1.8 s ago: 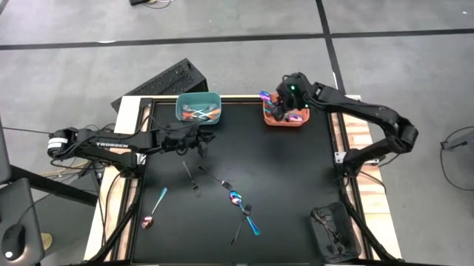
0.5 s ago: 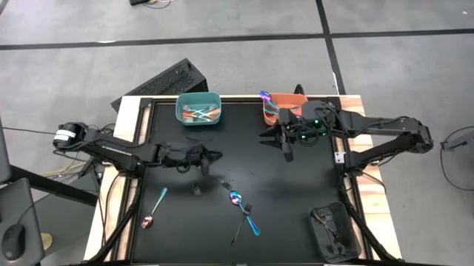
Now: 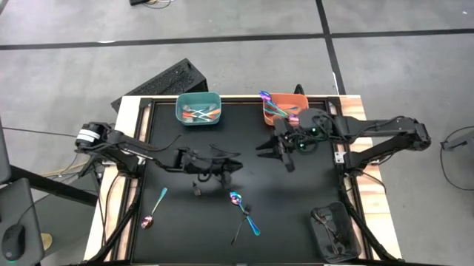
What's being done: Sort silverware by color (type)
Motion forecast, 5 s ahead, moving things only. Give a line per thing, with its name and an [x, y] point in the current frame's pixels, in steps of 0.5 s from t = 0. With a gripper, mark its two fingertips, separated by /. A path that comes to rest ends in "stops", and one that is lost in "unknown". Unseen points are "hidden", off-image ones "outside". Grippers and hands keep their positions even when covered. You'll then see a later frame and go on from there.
robot's left gripper: [241, 165]/[242, 166] [237, 155]/[238, 157] [219, 155]/[219, 157] [218, 162]/[219, 164] [214, 163]/[215, 164] [218, 157]/[219, 158] [214, 150]/[215, 152] [214, 148]/[215, 149] [229, 155]/[230, 156] [235, 165]/[236, 166] [226, 185]/[227, 190]
robot's right gripper: [258, 155]/[257, 149] [260, 158]/[260, 152] [263, 161]/[262, 156] [254, 161]/[254, 157] [255, 153]/[257, 150] [257, 158]/[256, 154] [258, 159]/[257, 156] [261, 152]/[260, 148] [266, 166]/[266, 163] [267, 167]/[268, 164] [264, 182]/[267, 180]

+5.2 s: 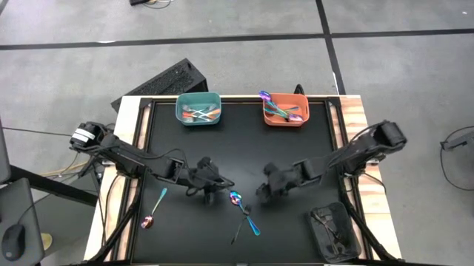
iridescent spoon: [244, 211] [244, 211] [246, 210] [250, 204] [250, 204] [250, 204] [250, 204] [249, 196] [248, 175] [265, 131] [277, 105]
black fork: [241, 222] [241, 222] [243, 223] [247, 222] [247, 222] [247, 222] [247, 222] [249, 219] [254, 214] [262, 222] [267, 228]
robot's left gripper: [224, 183]/[225, 188] [219, 186]/[220, 191] [213, 176]/[215, 181] [213, 175]/[215, 180] [213, 173]/[215, 178] [213, 170]/[215, 175] [214, 169]/[215, 174] [210, 172]/[212, 176] [211, 165]/[213, 169] [226, 162]/[228, 166] [218, 158]/[221, 162]
robot's right gripper: [256, 194]/[260, 192] [241, 207]/[245, 203] [237, 213]/[241, 209] [241, 205]/[243, 203] [250, 178]/[250, 178] [253, 178]/[256, 175] [246, 208]/[253, 201] [250, 198]/[252, 197] [248, 175]/[248, 174] [270, 135]/[270, 135] [277, 99]/[277, 98]

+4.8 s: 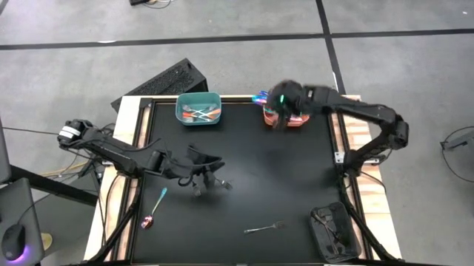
robot's right gripper: [275, 107]/[275, 106] [281, 98]/[281, 97] [280, 115]/[283, 109] [270, 176]/[271, 169] [277, 210]/[278, 203] [274, 222]/[275, 214] [273, 225]/[274, 218] [277, 226]/[278, 218] [277, 224]/[277, 213] [281, 221]/[278, 211] [281, 221]/[278, 211]

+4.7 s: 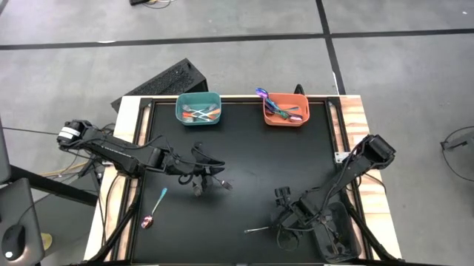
black fork: [267, 228] [267, 228] [267, 228] [267, 228] [267, 229] [268, 228] [268, 206] [300, 214] [325, 222] [324, 227] [324, 227]
robot's left gripper: [222, 163]/[224, 168] [222, 163]/[224, 168] [222, 162]/[224, 167] [222, 160]/[224, 165] [218, 167]/[220, 172] [217, 169]/[218, 174] [217, 164]/[219, 169] [217, 160]/[219, 165] [219, 152]/[221, 156] [223, 150]/[225, 154] [230, 159]/[232, 163]
robot's right gripper: [280, 220]/[278, 210] [281, 222]/[277, 212] [278, 222]/[275, 212] [274, 224]/[273, 214] [273, 237]/[270, 227] [268, 228]/[267, 223] [265, 204]/[265, 204] [307, 201]/[307, 201] [334, 228]/[334, 228] [325, 228]/[331, 222] [301, 200]/[307, 193]

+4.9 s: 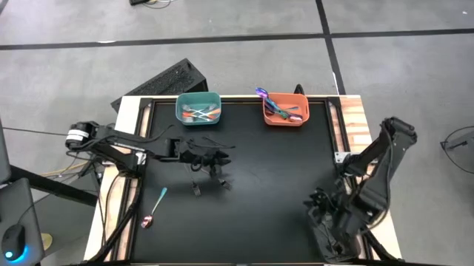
black fork: [217, 179] [217, 179] [217, 179] [217, 179] [216, 179] [216, 179] [229, 162] [233, 145] [234, 145] [260, 156] [298, 179]
robot's left gripper: [229, 156]/[230, 160] [229, 163]/[230, 167] [223, 163]/[224, 168] [216, 167]/[215, 172] [216, 176]/[214, 181] [215, 178]/[215, 179] [233, 164]/[233, 164] [237, 144]/[237, 144] [237, 147]/[237, 147] [238, 152]/[238, 153] [232, 160]/[234, 165]
robot's right gripper: [305, 204]/[311, 197] [291, 186]/[295, 179] [278, 175]/[283, 169] [277, 173]/[281, 166] [276, 174]/[280, 167] [275, 173]/[279, 167] [271, 169]/[277, 164] [248, 149]/[255, 144] [241, 144]/[248, 139] [245, 144]/[245, 144] [301, 180]/[301, 180]

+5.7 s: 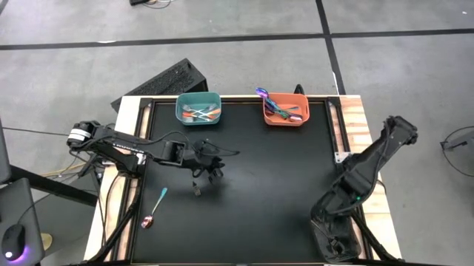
black fork: [193, 181] [193, 181] [193, 181] [193, 181] [194, 181] [199, 180] [209, 177] [232, 171] [234, 170] [266, 180] [319, 196]
robot's left gripper: [222, 161]/[224, 165] [222, 160]/[224, 164] [200, 165]/[204, 166] [190, 173]/[195, 174] [189, 177]/[194, 177] [189, 177]/[189, 177] [214, 170]/[214, 170] [233, 170]/[233, 170] [234, 170]/[234, 170] [231, 173]/[232, 176] [219, 170]/[220, 175]
robot's right gripper: [339, 221]/[339, 220] [331, 224]/[332, 212] [292, 198]/[295, 189] [280, 176]/[284, 168] [274, 170]/[279, 162] [265, 167]/[270, 159] [261, 163]/[266, 157] [240, 167]/[244, 162] [245, 167]/[246, 166] [265, 172]/[265, 172] [338, 195]/[338, 195]

